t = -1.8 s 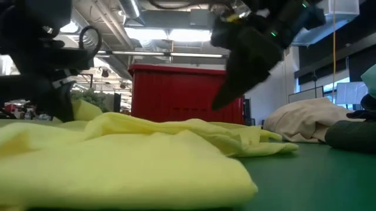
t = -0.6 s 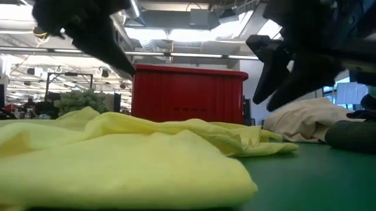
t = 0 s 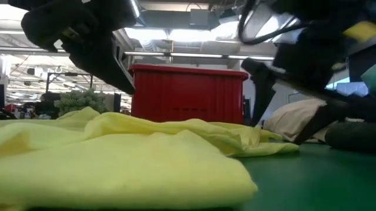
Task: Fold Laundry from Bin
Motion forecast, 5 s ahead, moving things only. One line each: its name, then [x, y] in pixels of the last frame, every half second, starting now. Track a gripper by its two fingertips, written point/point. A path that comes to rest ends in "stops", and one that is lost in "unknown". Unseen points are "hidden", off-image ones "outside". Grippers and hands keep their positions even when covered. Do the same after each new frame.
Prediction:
yellow shirt: [125, 161] [121, 160] [118, 156] [115, 152] [113, 149] [112, 149] [115, 147] [114, 149] [111, 151] [108, 153] [108, 153]
left gripper: [132, 95]/[135, 91] [134, 90]/[138, 85] [124, 81]/[129, 76] [112, 72]/[118, 67] [105, 63]/[111, 57] [118, 52]/[123, 45] [125, 51]/[130, 45] [136, 47]/[141, 42] [121, 108]/[128, 101] [89, 125]/[95, 116] [79, 134]/[84, 124]
right gripper: [251, 129]/[294, 145] [224, 125]/[239, 127] [190, 109]/[201, 112] [156, 93]/[163, 98] [125, 79]/[130, 86] [121, 74]/[127, 83] [125, 46]/[132, 55] [121, 66]/[128, 75] [132, 72]/[138, 80] [151, 82]/[159, 88] [155, 97]/[166, 105]

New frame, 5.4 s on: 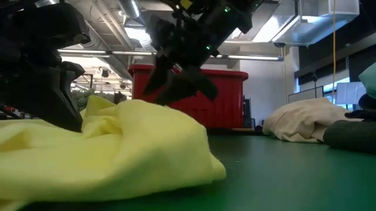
yellow shirt: [108, 153] [108, 153] [108, 153] [108, 152] [106, 153] [100, 153] [95, 152] [94, 151] [94, 149] stops
left gripper: [79, 134]/[84, 125] [97, 100]/[103, 95] [119, 108]/[126, 102] [116, 112]/[122, 104] [73, 132]/[81, 123] [45, 136]/[52, 131] [65, 90]/[71, 86] [76, 111]/[82, 105] [82, 124]/[89, 118] [89, 121]/[95, 116] [87, 125]/[92, 120]
right gripper: [144, 94]/[154, 104] [151, 78]/[152, 90] [161, 102]/[168, 111] [145, 88]/[147, 97] [155, 98]/[159, 102] [159, 98]/[161, 108] [157, 97]/[160, 110] [151, 106]/[156, 116] [153, 114]/[158, 120] [159, 117]/[164, 121] [148, 108]/[153, 113]

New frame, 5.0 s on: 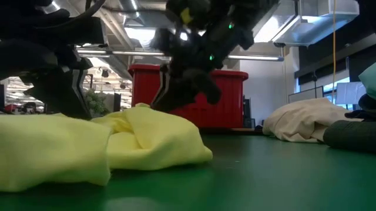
left gripper: [86, 125]/[92, 120] [89, 126]/[95, 120] [99, 119]/[106, 115] [115, 120]/[121, 116] [108, 113]/[112, 109] [111, 115]/[116, 110] [119, 120]/[125, 115] [121, 118]/[126, 114] [122, 105]/[127, 101] [116, 105]/[122, 101] [107, 107]/[112, 103]
right gripper: [149, 108]/[154, 114] [129, 105]/[132, 110] [135, 116]/[139, 121] [132, 116]/[136, 121] [138, 116]/[142, 121] [143, 104]/[147, 108] [147, 88]/[150, 91] [145, 94]/[148, 100] [147, 101]/[151, 105] [130, 73]/[134, 78] [136, 93]/[140, 99]

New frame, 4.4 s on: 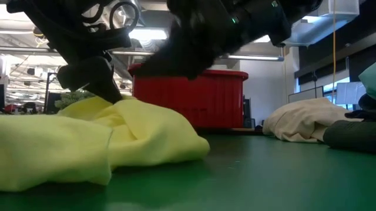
yellow shirt: [93, 142] [92, 144] [92, 145] [92, 146] [92, 148] [91, 148] [90, 148] [87, 147] [81, 147] [81, 147] [83, 144]
left gripper: [117, 105]/[123, 100] [109, 107]/[113, 103] [100, 109]/[104, 106] [89, 108]/[93, 106] [79, 101]/[84, 99] [59, 80]/[66, 78] outside outside outside outside outside
right gripper: [129, 70]/[133, 75] [135, 91]/[139, 96] [141, 111]/[146, 117] [144, 119]/[148, 125] [139, 109]/[143, 115] [130, 71]/[137, 78] [147, 82]/[170, 98] [159, 99]/[194, 128] [145, 112]/[176, 158] [131, 93]/[159, 140] [129, 86]/[153, 132]

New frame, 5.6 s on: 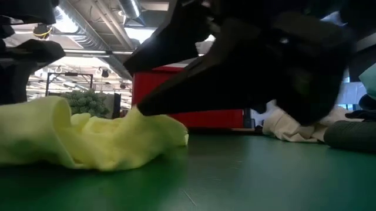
yellow shirt: [88, 137] [100, 136] [107, 125] [109, 113] [101, 102] [91, 91] [84, 95] [89, 116] [100, 127] stops
left gripper: [6, 132]/[25, 124] [3, 138]/[28, 126] [62, 123]/[77, 116] [27, 110]/[43, 106] outside outside outside [63, 81]/[69, 78] [81, 93]/[86, 90] [79, 94]/[84, 92] [76, 106]/[83, 103]
right gripper: [125, 67]/[140, 111] [130, 58]/[147, 103] [141, 83]/[163, 131] [172, 98]/[172, 139] [165, 78]/[158, 106] [146, 50]/[140, 64] [143, 55]/[138, 59] [162, 95]/[162, 100] [168, 108]/[172, 113] [155, 106]/[159, 111] [139, 104]/[145, 109]

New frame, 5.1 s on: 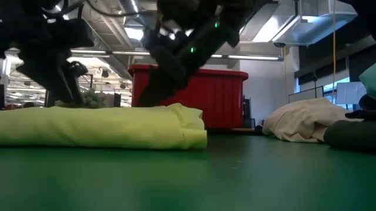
yellow shirt: [103, 127] [103, 129] [103, 129] [103, 129] [103, 129] [104, 129] [106, 128] [113, 126] [114, 113] [111, 105] [110, 106]
left gripper: [75, 108]/[83, 105] [53, 125]/[66, 120] [68, 104]/[78, 102] [74, 81]/[87, 81] [65, 109]/[93, 106] [78, 137]/[100, 121] [95, 145]/[109, 124] [108, 142]/[116, 124] [110, 106]/[116, 93] [110, 85]/[116, 74] [111, 87]/[118, 77]
right gripper: [136, 103]/[143, 108] [149, 111]/[155, 116] [145, 65]/[148, 69] [151, 32]/[155, 38] [162, 52]/[166, 57] [168, 87]/[172, 90] [172, 109]/[176, 113] [177, 113]/[181, 117] [179, 71]/[183, 76] [169, 56]/[171, 62] [152, 75]/[151, 85]

